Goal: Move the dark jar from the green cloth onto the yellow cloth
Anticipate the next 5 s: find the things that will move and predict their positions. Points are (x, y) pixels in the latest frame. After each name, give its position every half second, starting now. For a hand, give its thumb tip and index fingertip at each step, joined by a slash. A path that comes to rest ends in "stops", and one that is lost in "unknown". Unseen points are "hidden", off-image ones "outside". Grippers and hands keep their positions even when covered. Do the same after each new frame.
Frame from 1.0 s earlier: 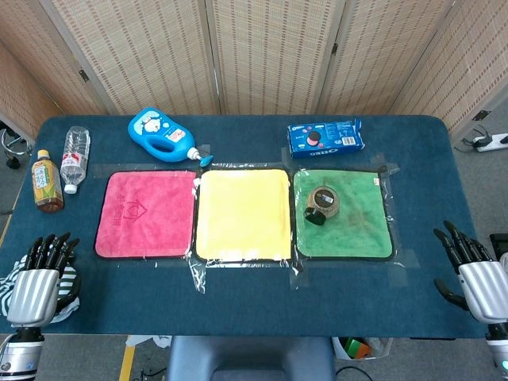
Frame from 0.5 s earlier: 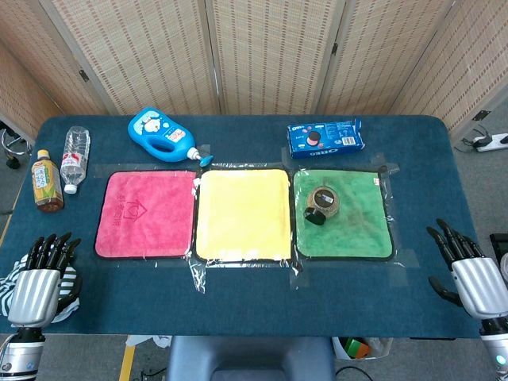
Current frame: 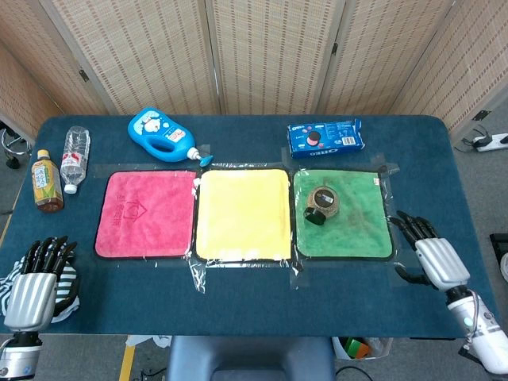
dark jar with black lid: (321, 205) (321, 205) (321, 205) (321, 205) (321, 205) (321, 205) (306, 209) (280, 221) (265, 229) stops
left robot hand: (77, 279)/(76, 243) (75, 282)/(74, 246) (74, 282)/(73, 246) (72, 283)/(70, 246) (71, 282)/(70, 244) (71, 282)/(69, 244) (67, 283)/(65, 246) (62, 286)/(58, 249) (59, 287)/(54, 251) stops
right robot hand: (396, 268)/(389, 219) (360, 244)/(357, 198) (361, 224)/(350, 180) (357, 208)/(340, 167) (349, 201)/(333, 164) (344, 197)/(329, 163) (326, 202)/(306, 167) (297, 212)/(275, 179) (281, 219)/(257, 184) (279, 232)/(249, 197) (274, 248)/(243, 217)

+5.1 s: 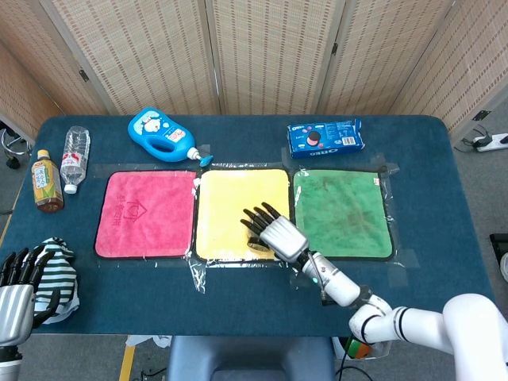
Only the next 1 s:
dark jar with black lid: (262, 231) (255, 218) (252, 214)
right robot hand: (273, 251)/(241, 221) (261, 230)/(227, 198) (270, 235)/(238, 199)

